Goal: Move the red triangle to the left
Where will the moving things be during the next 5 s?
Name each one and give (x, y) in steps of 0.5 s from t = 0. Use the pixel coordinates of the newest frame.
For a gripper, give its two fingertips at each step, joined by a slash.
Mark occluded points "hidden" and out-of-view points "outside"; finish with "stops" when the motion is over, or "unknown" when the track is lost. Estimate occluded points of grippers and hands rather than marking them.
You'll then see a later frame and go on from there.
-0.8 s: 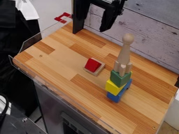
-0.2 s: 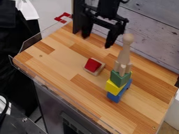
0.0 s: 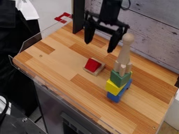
red triangle block: (93, 65) (93, 65) (93, 65) (91, 65) (92, 60) (92, 41) (85, 46) (79, 52) stops
black robot gripper: (87, 43)/(109, 52) (82, 54)/(103, 63) (79, 59)/(99, 66) (81, 62)/(97, 68) (84, 59)/(97, 65) (84, 40)/(97, 44) (77, 46)/(90, 50) (71, 52)/(84, 55) (70, 50)/(87, 54) (65, 41)/(86, 47) (68, 42)/(90, 51)

